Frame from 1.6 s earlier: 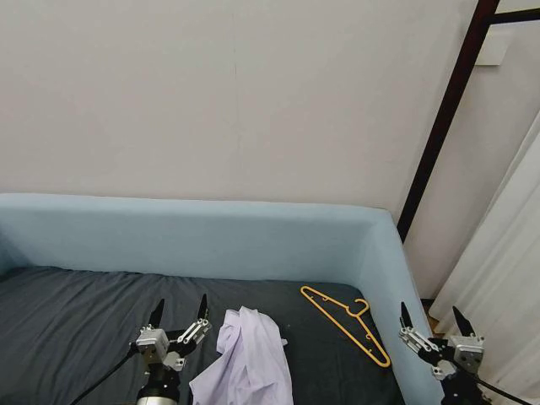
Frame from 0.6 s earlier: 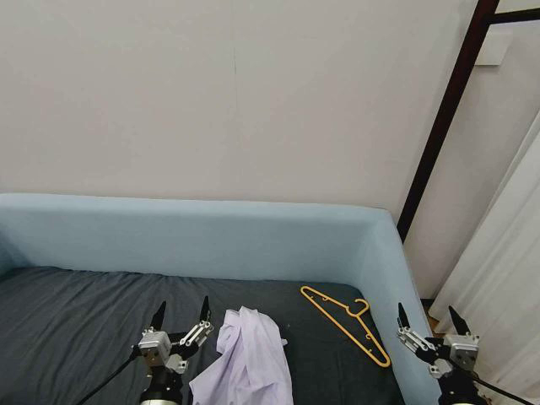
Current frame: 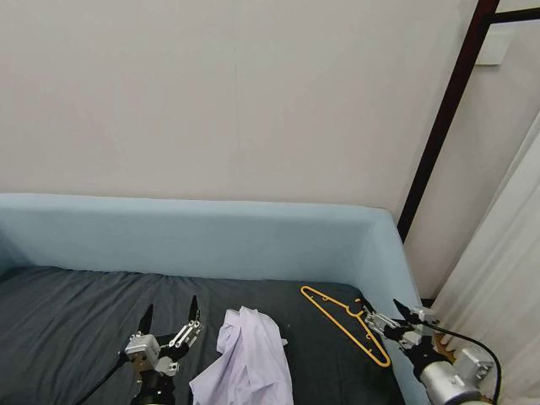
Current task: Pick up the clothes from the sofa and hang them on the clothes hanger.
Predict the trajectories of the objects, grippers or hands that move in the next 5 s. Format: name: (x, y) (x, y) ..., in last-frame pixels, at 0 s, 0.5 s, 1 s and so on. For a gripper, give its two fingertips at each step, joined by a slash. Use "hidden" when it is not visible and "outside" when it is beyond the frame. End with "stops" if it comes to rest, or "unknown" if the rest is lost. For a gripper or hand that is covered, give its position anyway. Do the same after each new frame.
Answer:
lavender shirt: (246, 364) (246, 364) (246, 364) (246, 364) (247, 363) (248, 359) (249, 334) (260, 278) (291, 229) (274, 227) (231, 263)
robot's left gripper: (152, 307)/(192, 298) (138, 308)/(181, 300) (127, 305)/(173, 296) (129, 310)/(175, 300) (128, 311)/(174, 301) (131, 313)/(176, 303) (133, 315)/(178, 306) (134, 310)/(180, 302) (138, 310)/(182, 301) (129, 309)/(173, 299) (134, 312)/(178, 302)
robot's right gripper: (388, 303)/(359, 298) (322, 324)/(300, 316) (300, 337)/(279, 332) (286, 332)/(268, 328) (277, 337)/(270, 336) (274, 324)/(274, 324) (263, 277)/(263, 277) (288, 204)/(288, 204) (321, 138)/(321, 138) (278, 143)/(278, 143) (287, 264)/(287, 264)

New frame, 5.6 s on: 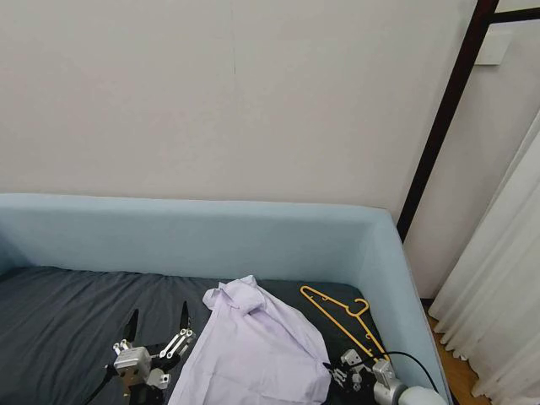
lavender shirt: (251, 351) (252, 351) (252, 351) (252, 351) (252, 351) (252, 351) (252, 351) (252, 351) (254, 343) (260, 318) (254, 327)
robot's left gripper: (138, 313)/(182, 304) (135, 313)/(179, 304) (123, 311)/(170, 301) (117, 314)/(164, 304) (118, 316)/(165, 306) (115, 317)/(163, 307) (116, 320)/(164, 310) (116, 321)/(164, 310) (117, 321)/(164, 310) (117, 318)/(164, 306) (105, 313)/(153, 301)
robot's right gripper: (330, 359)/(326, 363) (338, 314)/(319, 326) (288, 291)/(270, 307) (273, 296)/(255, 311) (272, 302)/(265, 308) (266, 304)/(266, 305) (266, 298)/(258, 305) (270, 301)/(264, 306) (264, 299)/(264, 299) (264, 247)/(264, 247) (242, 148)/(242, 148)

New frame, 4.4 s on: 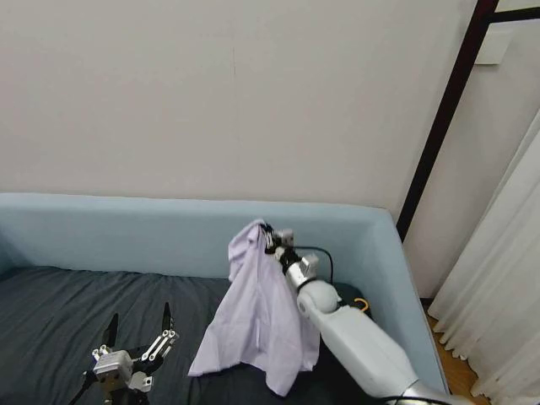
lavender shirt: (262, 316) (255, 325) (249, 334) (255, 341) (261, 345) stops
robot's left gripper: (117, 318)/(163, 307) (110, 314)/(157, 302) (110, 314)/(157, 302) (130, 313)/(174, 303) (119, 306)/(163, 296) (104, 311)/(149, 304) (84, 322)/(130, 314) (90, 322)/(136, 314) (96, 321)/(141, 313) stops
robot's right gripper: (263, 270)/(263, 270) (248, 163)/(248, 163) (254, 219)/(254, 219) (343, 355)/(341, 361) (365, 285)/(346, 298) (296, 275)/(272, 288) (276, 297)/(253, 308) (281, 306)/(257, 314) (287, 313)/(264, 320) (281, 301)/(256, 307) (272, 302)/(246, 305)

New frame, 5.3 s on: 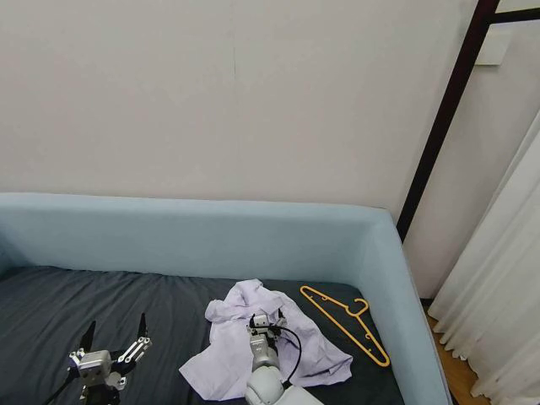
lavender shirt: (262, 346) (262, 346) (262, 346) (262, 346) (262, 345) (257, 309) (248, 249) (238, 274) (240, 299) (243, 302) (245, 301)
robot's left gripper: (95, 324)/(140, 316) (91, 325)/(138, 317) (98, 325)/(143, 317) (100, 325)/(145, 316) (103, 324)/(147, 316) (104, 321)/(148, 313) (106, 318)/(150, 309) (101, 322)/(143, 309) (132, 288)/(165, 284) (187, 282)/(213, 289) (210, 289)/(231, 301)
robot's right gripper: (279, 310)/(256, 314) (280, 305)/(259, 311) (280, 307)/(265, 310) (277, 310)/(273, 311) (284, 308)/(284, 308) (275, 229)/(275, 229) (245, 114)/(245, 114) (234, 164)/(234, 164) (247, 204)/(247, 204) (247, 200)/(247, 200) (248, 199)/(248, 199)

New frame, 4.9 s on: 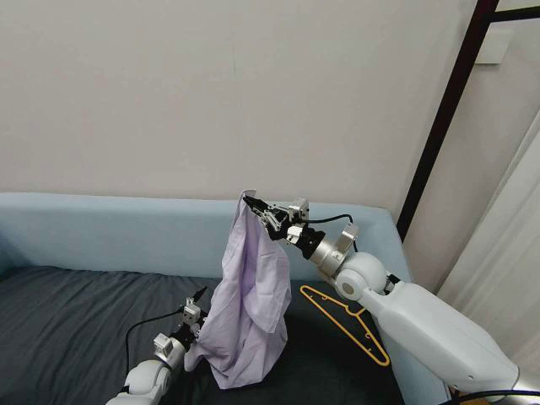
lavender shirt: (244, 301) (247, 300) (249, 301) (247, 271) (204, 225) (232, 298) (239, 331) (239, 332) (241, 330) stops
robot's left gripper: (206, 289)/(228, 301) (218, 291)/(232, 300) (226, 298)/(228, 299) (185, 225)/(185, 225) (130, 134)/(130, 134) (171, 250)/(171, 250) (177, 321)/(181, 320) (151, 321)/(172, 321) (134, 317)/(170, 316) (187, 322)/(211, 344) (222, 330)/(245, 357)
robot's right gripper: (247, 199)/(247, 199) (253, 196)/(253, 196) (257, 198)/(257, 198) (292, 172)/(292, 172) (313, 116)/(313, 116) (299, 207)/(299, 207) (285, 262)/(285, 262) (282, 234)/(282, 234) (275, 227)/(275, 227) (279, 218)/(279, 218) (277, 218)/(277, 218)

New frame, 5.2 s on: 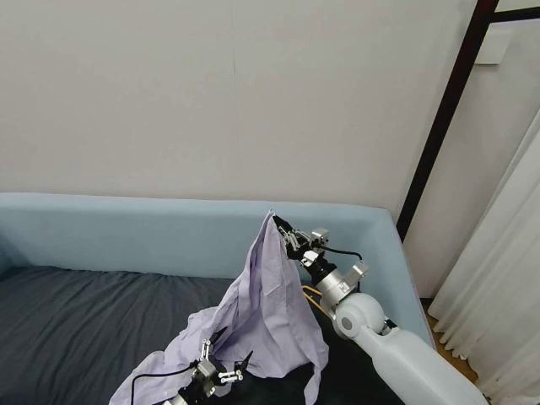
lavender shirt: (244, 330) (242, 327) (240, 325) (242, 324) (243, 323) (243, 323) (243, 323) (242, 322) (242, 321) (242, 320) (251, 241)
robot's left gripper: (226, 329)/(250, 351) (196, 292)/(222, 300) (193, 295)/(218, 305) (191, 330)/(216, 349) (225, 304)/(252, 318) (229, 297)/(257, 301) (202, 298)/(231, 299) (198, 297)/(220, 298) (211, 297)/(217, 297) (209, 280)/(209, 280) (178, 130)/(179, 130)
robot's right gripper: (276, 218)/(276, 218) (272, 219)/(272, 219) (278, 219)/(278, 219) (288, 211)/(288, 211) (285, 213)/(285, 213) (285, 214)/(285, 214) (286, 214)/(286, 214) (287, 216)/(287, 216) (287, 216)/(287, 216) (297, 213)/(297, 213) (340, 136)/(340, 136)

